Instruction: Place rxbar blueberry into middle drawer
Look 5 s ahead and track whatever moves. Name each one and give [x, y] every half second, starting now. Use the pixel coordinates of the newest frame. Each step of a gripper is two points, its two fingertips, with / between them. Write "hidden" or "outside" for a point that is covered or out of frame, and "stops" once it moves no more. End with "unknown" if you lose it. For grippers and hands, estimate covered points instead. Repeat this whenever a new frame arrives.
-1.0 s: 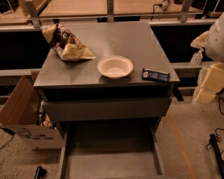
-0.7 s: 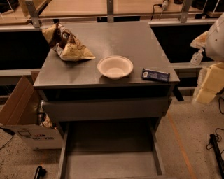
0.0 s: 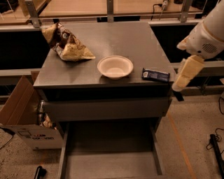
dark blue snack bar: [156, 76] [156, 76] [156, 76] [156, 76] [155, 76] [153, 76] [153, 72] [147, 81] [142, 94] [142, 114] [142, 134]
robot gripper with yellow fingers: [176, 88]/[178, 47] [166, 85]/[171, 52] [160, 86]/[166, 60] [156, 86]/[160, 67] [154, 84]/[157, 71] [154, 82]/[155, 71] [154, 79]/[155, 66] [148, 89]/[149, 75] [141, 101]/[143, 88] [142, 121]/[143, 108] [143, 141]/[143, 127]

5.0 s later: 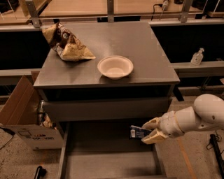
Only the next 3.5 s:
dark blue snack bar: [142, 134] [139, 136] [132, 141] [127, 147] [123, 150] [127, 158] [128, 160] [128, 160]
robot gripper with yellow fingers: [143, 141]/[143, 127] [140, 142]/[140, 129] [133, 147]/[133, 135] [127, 153]/[127, 141] [124, 156]/[125, 144] [124, 161]/[126, 139] [130, 168]/[130, 135] [136, 172]/[133, 132]

